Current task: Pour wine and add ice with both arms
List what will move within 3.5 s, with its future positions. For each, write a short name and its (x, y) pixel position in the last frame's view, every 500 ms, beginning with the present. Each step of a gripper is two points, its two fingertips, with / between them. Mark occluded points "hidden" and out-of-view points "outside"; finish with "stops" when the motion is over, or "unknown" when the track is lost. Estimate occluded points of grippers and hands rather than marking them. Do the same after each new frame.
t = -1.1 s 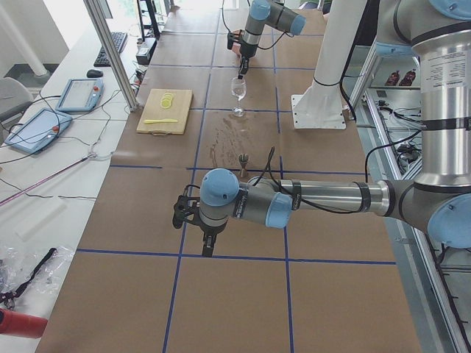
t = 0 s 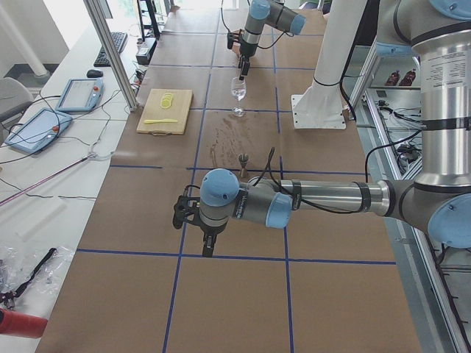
robot's left gripper: (208, 250)/(213, 224) (214, 256)/(218, 229) (218, 258)/(225, 232) (222, 253)/(231, 227) stops
robot's right gripper: (241, 80)/(239, 69) (228, 60)/(225, 50) (215, 30)/(210, 22) (217, 13)/(211, 6) (232, 8)/(229, 2) (238, 7)/(234, 1) stops

